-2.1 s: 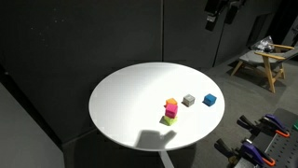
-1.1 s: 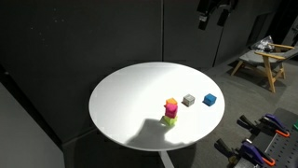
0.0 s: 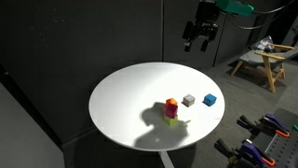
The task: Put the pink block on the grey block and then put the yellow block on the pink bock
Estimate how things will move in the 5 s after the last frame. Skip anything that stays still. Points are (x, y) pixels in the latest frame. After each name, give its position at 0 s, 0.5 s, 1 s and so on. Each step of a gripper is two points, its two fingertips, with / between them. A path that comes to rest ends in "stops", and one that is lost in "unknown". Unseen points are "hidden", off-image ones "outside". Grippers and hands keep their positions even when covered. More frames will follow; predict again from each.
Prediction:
gripper: (203, 51)/(188, 52) (202, 60)/(188, 63) (203, 64)/(189, 68) (202, 64)/(188, 68) (199, 68)/(186, 73) (187, 76)/(176, 82) (182, 83)/(173, 91) (179, 88)/(172, 97) (176, 92)/(169, 102) (174, 96)/(167, 106) (174, 100)/(167, 109)

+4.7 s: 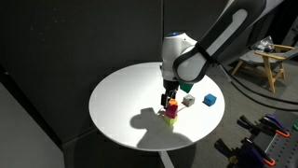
pink block: (171, 111) (171, 111) (171, 111) (171, 111) (170, 108) (169, 103) (170, 91) (177, 83) (185, 78) (192, 78) (195, 82)
gripper: (174, 98)/(166, 107) (175, 100)/(168, 110) (176, 103)/(169, 112) (175, 107)/(171, 113) (174, 106)/(169, 112) (172, 98)/(167, 104) (175, 88)/(168, 93) (181, 80)/(174, 84) (190, 75)/(182, 78) (198, 75)/(191, 78) (200, 80)/(192, 82)

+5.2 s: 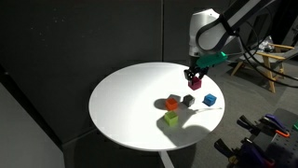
pink block: (195, 84) (195, 88) (193, 90) (192, 91) (192, 92) (191, 94) stops
gripper: (200, 82)/(192, 84) (200, 86)/(193, 89) (198, 88)/(191, 90) (196, 89)/(190, 91) (196, 90)/(190, 92) (196, 90)/(189, 93) (198, 89)/(187, 92) (198, 88)/(186, 92) (196, 84)/(184, 88) (191, 80)/(179, 86) (192, 83)/(181, 89)

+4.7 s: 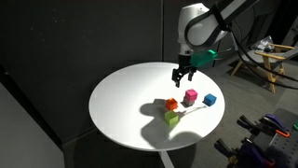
gripper: (190, 80)/(178, 86) (193, 85)/(181, 92) (189, 93)/(178, 101) (188, 96)/(178, 103) (188, 96)/(178, 104) (185, 99)/(175, 107) (185, 104)/(175, 112) (184, 105)/(174, 113) (180, 106)/(170, 114) (178, 107)/(166, 114) (178, 109)/(167, 116)

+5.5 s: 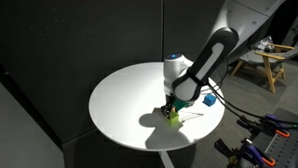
yellow-green block: (172, 118) (172, 118) (173, 115) (172, 110) (171, 102) (175, 94) (185, 87) (195, 83) (201, 79) stops
gripper: (177, 112)/(169, 117) (175, 113)/(169, 117) (176, 109)/(170, 114) (176, 104)/(170, 109) (174, 96)/(168, 101) (177, 89)/(170, 93) (189, 83)/(182, 86) (199, 80)/(192, 82) (206, 77)/(198, 79) stops

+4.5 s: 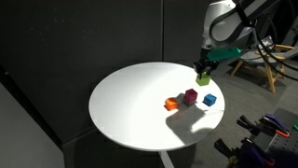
yellow-green block: (203, 79) (202, 78) (201, 77) (198, 78) (195, 82) (194, 85) (193, 87) stops
gripper: (208, 77)/(200, 78) (208, 77)/(200, 78) (207, 75)/(199, 77) (202, 75)/(195, 76) (199, 79)/(192, 81) (198, 82)/(191, 83) (199, 82)/(190, 85) (201, 80)/(188, 84) (202, 75)/(189, 78) (205, 66)/(191, 70) (203, 61)/(190, 66)

